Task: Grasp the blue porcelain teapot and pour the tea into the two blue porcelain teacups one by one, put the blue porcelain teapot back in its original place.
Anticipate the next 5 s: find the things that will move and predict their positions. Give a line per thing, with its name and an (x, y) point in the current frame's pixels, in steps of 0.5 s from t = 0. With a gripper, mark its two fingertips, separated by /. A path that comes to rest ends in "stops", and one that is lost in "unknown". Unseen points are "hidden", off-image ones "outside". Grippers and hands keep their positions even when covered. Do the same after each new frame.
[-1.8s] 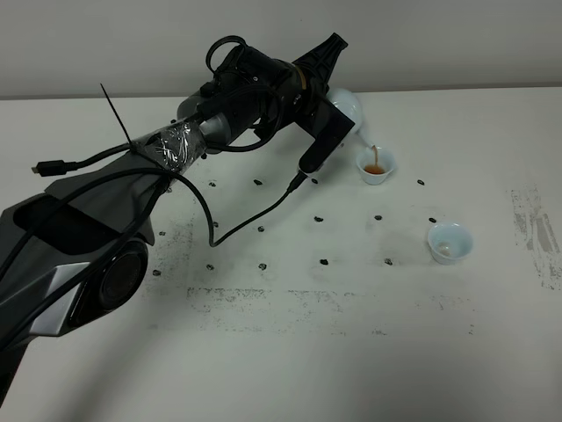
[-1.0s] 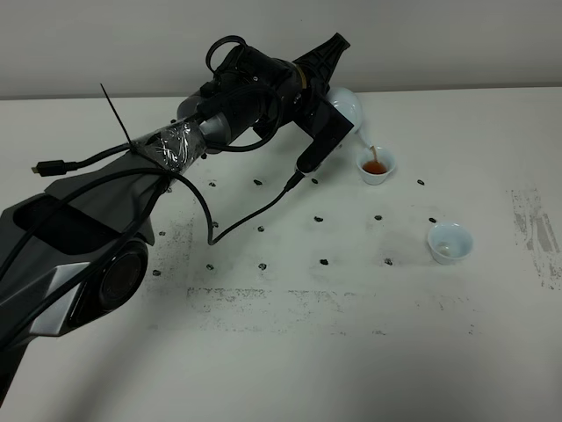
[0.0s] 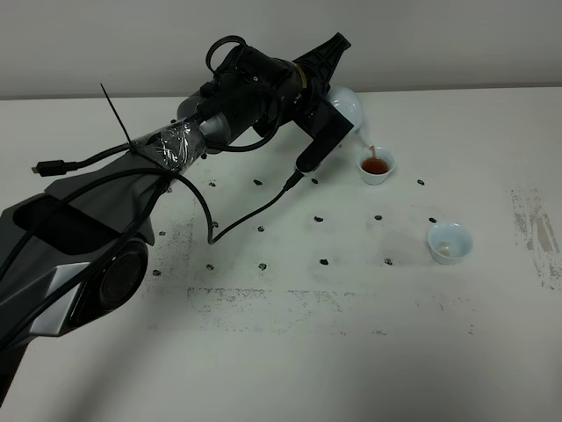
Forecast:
pale blue porcelain teapot: (340, 113) (340, 113) (340, 114) (339, 114) (339, 115) (326, 109) (319, 124) (316, 144) (313, 133) (321, 116) (349, 135)
black robot gripper: (322, 94)/(315, 104) (322, 94)/(315, 104) (321, 95)/(315, 104) (319, 96)/(313, 106) (317, 97)/(312, 108) (300, 103)/(301, 113) (292, 124)/(297, 134) (290, 144)/(297, 154) (287, 133)/(294, 144) (292, 116)/(300, 127) (318, 133)/(324, 145)

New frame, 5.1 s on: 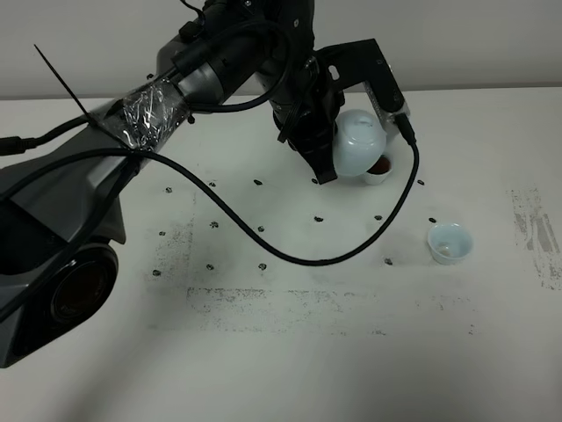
pale blue porcelain teapot: (356, 142) (371, 157) (371, 157) (364, 184) (368, 186) (376, 180) (386, 175) (392, 177) (399, 178) (407, 180) (405, 186)
black robot gripper: (323, 140)/(329, 151) (336, 151)/(339, 163) (336, 151)/(340, 164) (331, 175)/(333, 187) (336, 173)/(335, 185) (345, 164)/(342, 177) (357, 156)/(353, 168) (366, 155)/(361, 166) (375, 154)/(368, 164) (384, 154)/(376, 164) (385, 158)/(376, 168)

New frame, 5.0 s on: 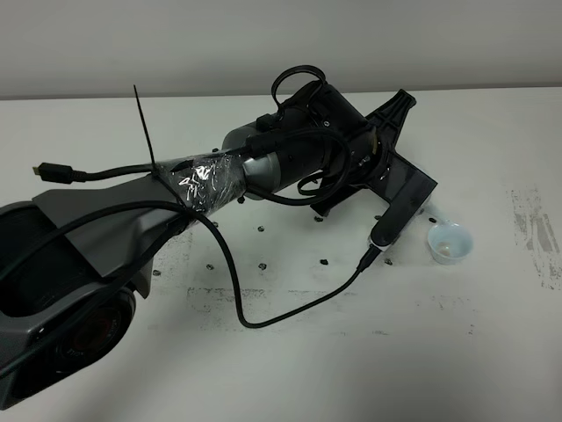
pale blue porcelain teapot: (405, 186) (410, 187) (414, 189) (417, 187) (419, 184) (419, 181) (419, 181) (418, 181) (420, 182) stops
black robot gripper: (385, 158)/(376, 168) (391, 159)/(382, 169) (397, 161)/(387, 169) (402, 158)/(392, 166) (405, 155)/(394, 163) (407, 153)/(396, 160) (408, 153)/(397, 160) (408, 153)/(397, 159) (410, 154)/(399, 160) (414, 155)/(403, 161) (415, 155)/(403, 161)

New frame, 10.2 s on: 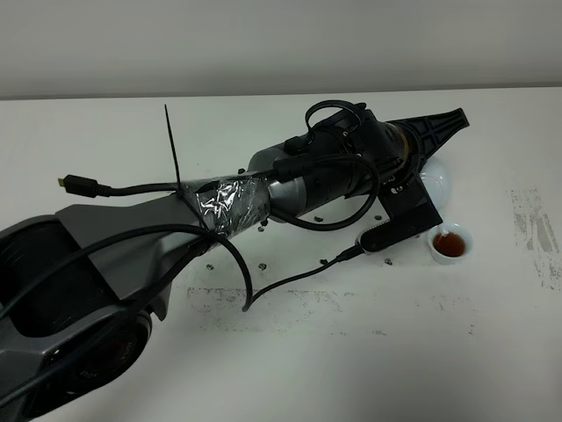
pale blue porcelain teapot: (424, 188) (424, 188) (423, 187) (421, 188) (425, 185) (430, 183) (420, 159) (403, 133) (376, 123) (342, 116) (274, 135)
black robot gripper: (418, 160)/(407, 165) (418, 160)/(406, 165) (416, 159)/(404, 165) (412, 160)/(401, 166) (409, 160)/(399, 168) (405, 159)/(398, 169) (388, 149)/(387, 161) (368, 137)/(372, 149) (345, 130)/(352, 142) (314, 126)/(323, 137) (248, 149)/(258, 159)

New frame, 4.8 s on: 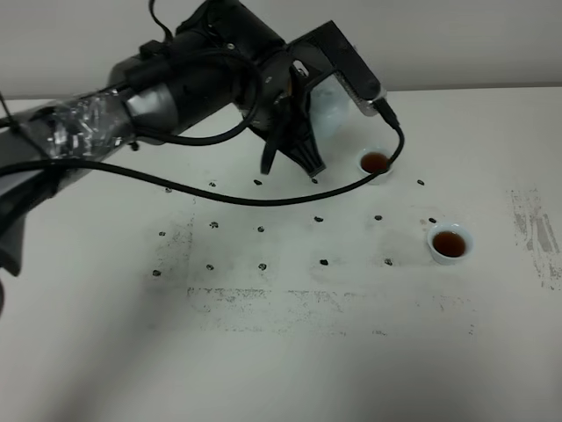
pale blue porcelain teapot: (320, 110) (226, 162) (198, 189) (171, 215) (164, 215) (156, 219) (151, 222) (150, 220) stops
black robot gripper: (293, 122)/(303, 133) (202, 178)/(211, 186) (175, 203)/(184, 211) (148, 228)/(158, 235) (141, 230)/(151, 237) (132, 235)/(142, 241) (127, 240)/(137, 246) (120, 239)/(140, 249) (88, 237)/(120, 255) (33, 236)/(58, 257) (0, 236)/(21, 258)

